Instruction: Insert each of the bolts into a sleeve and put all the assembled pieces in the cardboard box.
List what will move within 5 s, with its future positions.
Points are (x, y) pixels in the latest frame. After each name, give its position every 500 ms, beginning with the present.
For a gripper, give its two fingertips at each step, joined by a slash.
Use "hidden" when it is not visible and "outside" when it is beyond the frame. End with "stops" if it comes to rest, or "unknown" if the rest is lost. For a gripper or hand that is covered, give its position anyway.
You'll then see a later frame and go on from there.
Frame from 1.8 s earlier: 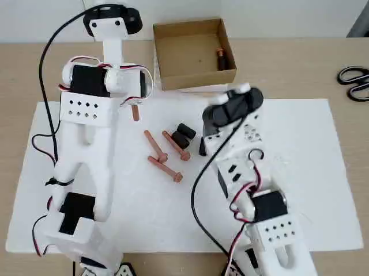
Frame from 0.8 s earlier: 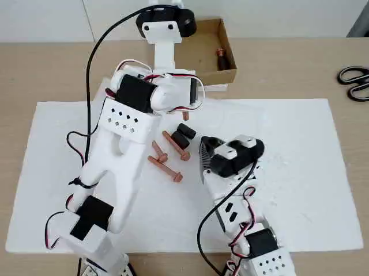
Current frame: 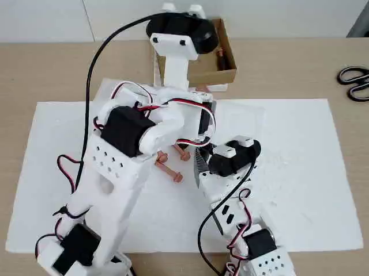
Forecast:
copper-coloured bolt: (200, 102) (193, 110) (196, 115) (199, 120) (201, 122) (201, 122) (199, 128) (199, 133) (201, 137) stops
black sleeve: (208, 149) (208, 149) (208, 149) (208, 149) (206, 150) (202, 152) (201, 153) (201, 153) hidden hidden hidden
left gripper: (195, 101)/(204, 102) (189, 108)/(197, 110) (192, 113)/(200, 115) (195, 118)/(203, 120) (197, 121)/(205, 123) (197, 121)/(205, 123) (195, 126)/(204, 129) (195, 131)/(203, 133) (197, 135)/(205, 139) (200, 137)/(207, 142) (199, 136)/(206, 142)
right gripper: (199, 150)/(214, 145) (199, 150)/(214, 145) (199, 150)/(214, 145) (199, 150)/(214, 145) (197, 151)/(212, 146) (193, 154)/(208, 148) stops

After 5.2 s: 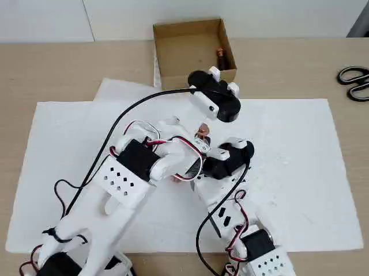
copper-coloured bolt: (202, 139) (197, 135) (199, 151) (212, 145) (219, 142) hidden (217, 33) hidden hidden hidden hidden
black sleeve: hidden (200, 154) (200, 154) (212, 149) (219, 145) hidden hidden hidden hidden hidden hidden
left gripper: (198, 136)/(205, 141) (191, 133)/(201, 139) (174, 126)/(191, 136) (129, 123)/(145, 128) (93, 124)/(109, 126) (80, 131)/(97, 133) (81, 133)/(97, 135) stops
right gripper: (193, 154)/(208, 149) (192, 154)/(207, 149) (192, 154)/(207, 149) (204, 149)/(219, 145) (219, 124)/(233, 120) (221, 70)/(235, 67) (207, 46)/(220, 44) (205, 56)/(218, 53) (204, 57)/(218, 54) stops

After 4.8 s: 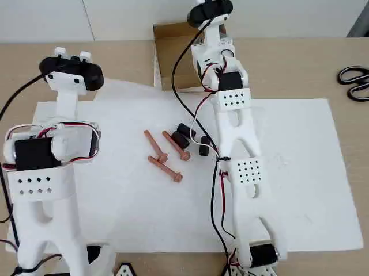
left gripper: (81, 136)/(97, 137) (81, 136)/(97, 137) (82, 141)/(98, 142) (85, 155)/(100, 156) (89, 168)/(104, 170) (93, 173)/(107, 175) (104, 175)/(117, 177) (110, 176)/(123, 178) stops
right gripper: (202, 58)/(219, 55) (203, 59)/(220, 56) (198, 61)/(216, 57) (206, 87)/(225, 82) (234, 137)/(252, 134) (242, 158)/(259, 157) (220, 147)/(236, 144) (202, 141)/(218, 138) (196, 144)/(211, 142) stops

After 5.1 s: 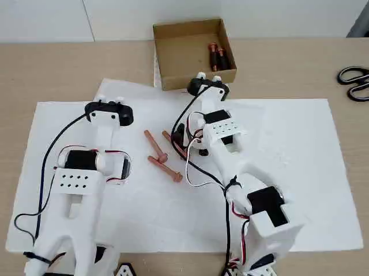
black sleeve: (204, 147) (212, 141) (221, 142) (223, 150) (223, 150) (224, 150) (231, 140) (248, 112) (259, 125) stops
left gripper: (110, 176)/(123, 178) (110, 176)/(123, 178) (110, 176)/(123, 178) (110, 176)/(123, 178) (110, 176)/(123, 178) (110, 176)/(123, 178) (110, 176)/(123, 178) (109, 156)/(122, 158) (144, 159)/(158, 161) (149, 167)/(162, 167) (150, 171)/(161, 168)
right gripper: (196, 145)/(209, 143) (206, 139)/(218, 139) (215, 139)/(227, 139) (217, 148)/(229, 149) (217, 148)/(229, 148) (218, 147)/(230, 148) (225, 137)/(238, 138) (242, 108)/(255, 108) (253, 120)/(266, 121) stops

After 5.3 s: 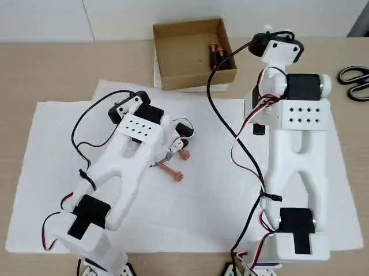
copper-coloured bolt: (165, 169) (164, 171) (162, 169) (151, 157) (124, 142) (131, 149) (135, 150) (139, 162) (141, 171) stops
left gripper: (148, 169)/(157, 164) (156, 174)/(165, 168) (158, 171)/(164, 167) (146, 157)/(154, 154) (120, 144)/(127, 144) (127, 146)/(128, 152) (132, 146)/(132, 154) (134, 145)/(132, 158) (133, 152)/(136, 161) (131, 164)/(142, 159) (128, 173)/(143, 162)

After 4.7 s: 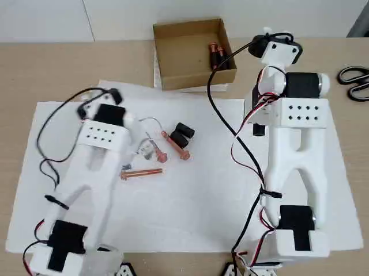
copper-coloured bolt: (141, 173) (142, 173) (142, 173) (142, 172) (141, 172) (144, 175) (141, 174) (126, 165) (127, 169) stops
left gripper: (130, 168)/(145, 158) (127, 176)/(142, 165) (125, 183)/(140, 172) (126, 183)/(139, 171) (127, 183)/(138, 171) (132, 182)/(141, 172) (133, 170)/(141, 166) (123, 160)/(131, 161) (124, 164)/(132, 165) (125, 166)/(133, 168) (124, 165)/(135, 167)

